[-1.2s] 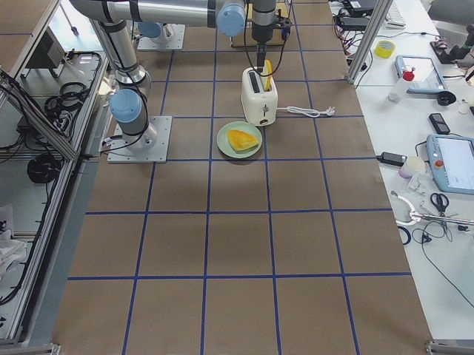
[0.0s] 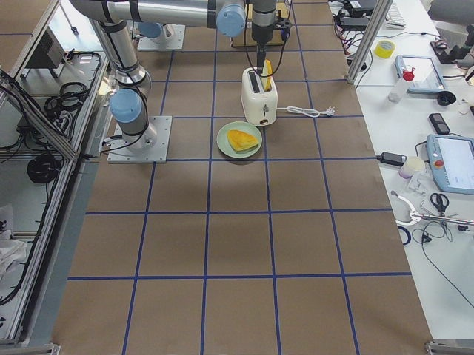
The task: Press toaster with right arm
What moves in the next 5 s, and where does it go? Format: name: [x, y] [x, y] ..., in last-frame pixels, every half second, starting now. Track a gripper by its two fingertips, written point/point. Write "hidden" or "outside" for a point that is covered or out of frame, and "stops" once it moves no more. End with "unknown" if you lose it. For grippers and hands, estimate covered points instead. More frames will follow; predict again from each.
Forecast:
black robot gripper: [260, 68]/[261, 68] [260, 68]/[262, 68] [260, 69]/[262, 69] [262, 72]/[264, 72] [264, 84]/[266, 84] [264, 96]/[266, 96] [264, 107]/[266, 107] [263, 110]/[265, 110] [261, 113]/[264, 113] [261, 115]/[263, 115] [262, 118]/[264, 118]

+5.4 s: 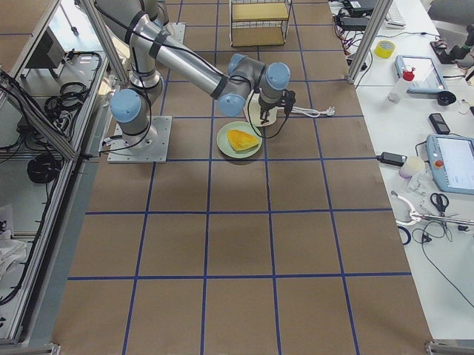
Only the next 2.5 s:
black robot gripper: [262, 120]/[264, 120] [261, 120]/[263, 120] [261, 119]/[263, 119] [262, 117]/[264, 117] [261, 112]/[263, 112] [259, 104]/[261, 104]

